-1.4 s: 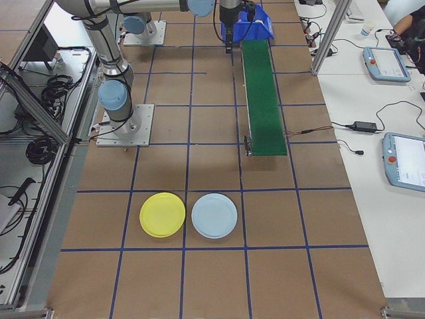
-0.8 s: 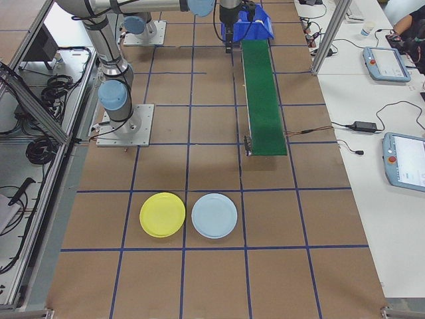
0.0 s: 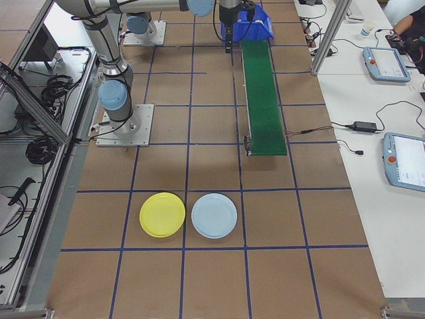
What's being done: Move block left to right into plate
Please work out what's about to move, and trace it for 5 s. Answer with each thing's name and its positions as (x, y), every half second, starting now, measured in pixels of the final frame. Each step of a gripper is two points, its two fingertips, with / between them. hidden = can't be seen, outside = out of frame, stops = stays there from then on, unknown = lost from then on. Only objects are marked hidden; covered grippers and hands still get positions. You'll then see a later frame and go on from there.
robot's left gripper: outside (242, 2)/(244, 11) (239, 12)/(243, 20) (238, 17)/(242, 25) (237, 23)/(241, 29) (238, 27)/(239, 29) (244, 17)/(245, 19) (249, 8)/(251, 10) (254, 24)/(255, 27) (256, 34)/(257, 41) (255, 36)/(256, 45)
robot's right gripper: (228, 40)/(228, 53) (228, 40)/(229, 53) (228, 40)/(228, 53) (228, 40)/(228, 53) (228, 40)/(228, 53) (228, 40)/(228, 53) (228, 40)/(228, 53) (228, 40)/(228, 53) (229, 40)/(229, 54) (230, 43)/(230, 55) (236, 48)/(235, 61)

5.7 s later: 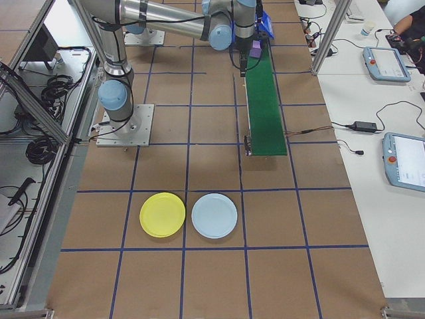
purple block: (255, 49) (256, 53) (256, 57) (257, 62) (258, 65) (258, 69) hidden hidden hidden (260, 88) (261, 92)
yellow block: hidden hidden hidden hidden hidden hidden hidden (252, 8) (253, 17) (253, 35) (253, 40)
robot's left gripper: (257, 15)/(260, 24) (258, 11)/(262, 19) (260, 20)/(266, 26) (259, 22)/(265, 28) (256, 25)/(262, 30) (257, 27)/(259, 29) (258, 22)/(260, 24) (255, 8)/(257, 10) (252, 18)/(252, 20) (254, 37)/(254, 39) (254, 39)/(255, 48)
robot's right gripper: (243, 64)/(243, 76) (245, 69)/(245, 80) (248, 70)/(248, 82) (262, 71)/(262, 83) (258, 70)/(258, 84) (266, 71)/(266, 87) (269, 90)/(270, 108) (267, 91)/(267, 109) stops

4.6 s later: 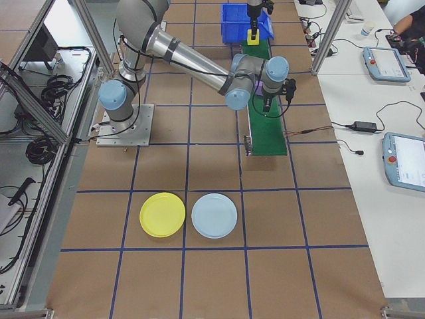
purple block: (260, 88) (261, 92) (261, 97) (262, 101) (263, 106) (263, 111) (260, 120) (247, 148) (233, 172) (218, 196) (209, 213)
yellow block: (253, 37) (254, 41) (254, 44) (255, 48) (255, 52) (256, 56) (256, 60) (257, 65) (258, 69) (258, 73) (258, 76)
robot's left gripper: (254, 38)/(254, 41) (254, 39)/(255, 48) (255, 39)/(256, 48) (254, 27)/(254, 36) (244, 1)/(246, 10) outside outside stops
robot's right gripper: (269, 91)/(266, 108) (268, 92)/(265, 109) (269, 91)/(266, 108) (269, 91)/(266, 108) (268, 97)/(265, 112) (265, 107)/(264, 114) (263, 114)/(263, 120) (247, 145)/(248, 153) (218, 188)/(220, 199) (209, 198)/(212, 220) (218, 191)/(221, 213)

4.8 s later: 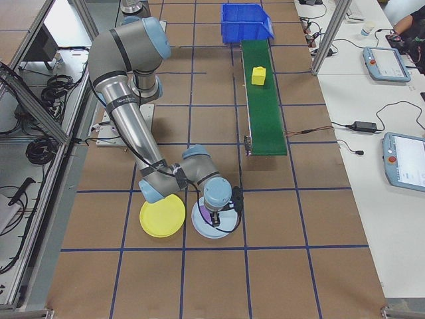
yellow block: (258, 76) hidden hidden hidden (261, 95) (261, 101) (263, 112) (249, 133) (209, 170) (169, 208) (163, 210)
robot's right gripper: (212, 197)/(214, 219) (236, 166)/(241, 187) (260, 121)/(264, 139) (264, 86)/(266, 104) (264, 81)/(266, 98) (264, 88)/(266, 103) (263, 101)/(264, 108) (264, 128)/(267, 136) (231, 176)/(235, 186) (167, 212)/(170, 224) (152, 205)/(156, 221)

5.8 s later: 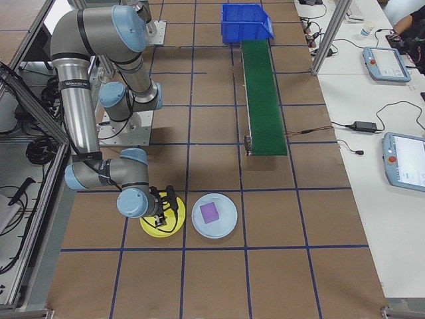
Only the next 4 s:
robot's right gripper: (159, 198)/(165, 219) (176, 213)/(185, 234) (214, 175)/(231, 188) (235, 135)/(256, 141) (228, 113)/(248, 119) (226, 79)/(244, 87) (228, 55)/(243, 65) (234, 43)/(243, 56) (238, 34)/(240, 48)

